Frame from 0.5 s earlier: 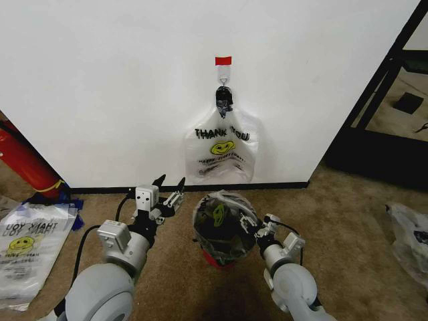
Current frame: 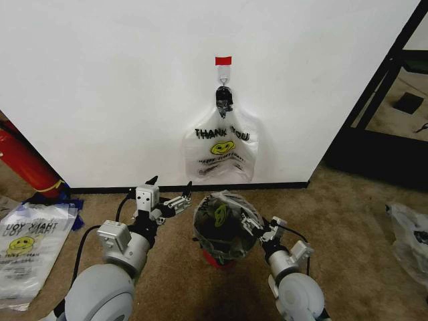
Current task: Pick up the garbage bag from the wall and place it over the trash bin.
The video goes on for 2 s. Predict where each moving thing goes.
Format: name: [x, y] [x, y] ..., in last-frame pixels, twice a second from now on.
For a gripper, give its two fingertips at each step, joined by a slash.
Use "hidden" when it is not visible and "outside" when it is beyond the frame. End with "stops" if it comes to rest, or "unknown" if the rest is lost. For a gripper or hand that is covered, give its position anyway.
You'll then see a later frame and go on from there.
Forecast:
robot's left gripper: [158, 178]/[189, 182] [156, 177]/[188, 182] [127, 182]/[158, 183] [113, 197]/[146, 195] [120, 192]/[154, 191]
robot's right gripper: [261, 217]/[243, 209] [282, 206]/[264, 198] [332, 205]/[298, 199] [350, 203]/[306, 197] [345, 210]/[302, 204]

